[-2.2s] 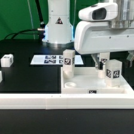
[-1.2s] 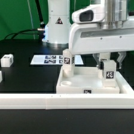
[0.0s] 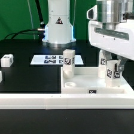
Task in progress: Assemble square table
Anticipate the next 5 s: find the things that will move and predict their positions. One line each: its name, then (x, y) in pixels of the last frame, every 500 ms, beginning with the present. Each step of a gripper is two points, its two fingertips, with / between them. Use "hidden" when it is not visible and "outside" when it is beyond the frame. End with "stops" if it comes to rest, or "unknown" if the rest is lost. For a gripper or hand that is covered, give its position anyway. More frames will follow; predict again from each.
gripper: (111, 66)/(118, 69) (108, 65)/(121, 71) (103, 66)/(127, 70) (102, 68)/(128, 69) (103, 68)/(126, 67) (107, 68)/(121, 67) (109, 68)/(120, 68) (108, 67)/(119, 69) (108, 67)/(117, 69) (109, 66)/(115, 70) (104, 65)/(123, 71)

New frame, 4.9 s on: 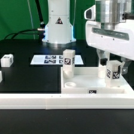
white square tabletop: (92, 82) (92, 82) (92, 82) (92, 82) (91, 82) (89, 81) (86, 80) (84, 80) stops
white table leg: (113, 74) (113, 74) (113, 74) (113, 74) (113, 74) (110, 74) (106, 74) (104, 74) stops
gripper: (105, 65)/(121, 71) (103, 66)/(127, 69) (103, 68)/(128, 69) (101, 69)/(125, 68) (106, 69)/(119, 68) (107, 69)/(118, 69) (102, 68)/(113, 70) (97, 64)/(116, 67) (86, 48)/(111, 49) (61, 44)/(86, 45) (58, 45)/(83, 46)

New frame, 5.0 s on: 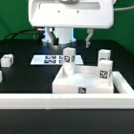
gripper: (58, 45)/(83, 46) (33, 53)/(56, 54) (18, 53)/(41, 55) (1, 54)/(24, 56) outside/(5, 55) outside/(5, 55) outside/(6, 56) outside/(10, 56) outside/(13, 55) outside/(12, 56) outside/(16, 58)

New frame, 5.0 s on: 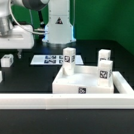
white table leg: (7, 60) (7, 60) (7, 60) (7, 60) (8, 60) (11, 58) (20, 52) (24, 52) (28, 53) (24, 52) (30, 51)
gripper: outside/(16, 58) outside/(16, 60) (0, 59)/(17, 57) outside/(13, 58) (4, 60)/(11, 60) (7, 58)/(15, 58) (18, 48)/(26, 47) (16, 53)/(24, 53) (24, 53)/(33, 53) (20, 51)/(29, 51) (24, 50)/(33, 51)

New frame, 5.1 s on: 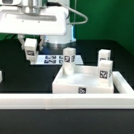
white table leg: (31, 51) (40, 50) (46, 51) (49, 52) (49, 52) (54, 48) (56, 48) (59, 52) (63, 59) (63, 63) (64, 67)
gripper: (27, 50)/(36, 50) (36, 49)/(45, 49) (37, 50)/(47, 51) (41, 48)/(51, 49) (45, 50)/(55, 51) (51, 44)/(62, 45) (47, 47)/(58, 48) (55, 49)/(66, 49) (58, 57)/(69, 57) (58, 60)/(69, 61) (58, 64)/(69, 64)

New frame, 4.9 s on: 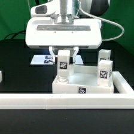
white table leg: (105, 74) (104, 73) (104, 73) (104, 73) (104, 73) (104, 73) (104, 73) (104, 73) (104, 73) (103, 74) (102, 74)
white table leg: (64, 66) (64, 69) (63, 69) (62, 68) (60, 68) stops
gripper: (58, 63)/(68, 63) (59, 67)/(69, 67) (58, 67)/(68, 67) (55, 67)/(71, 67) (51, 67)/(75, 67) (49, 57)/(74, 57) (51, 61)/(75, 58) (51, 62)/(75, 58) (47, 62)/(71, 59) (53, 62)/(63, 61) (57, 62)/(67, 61)

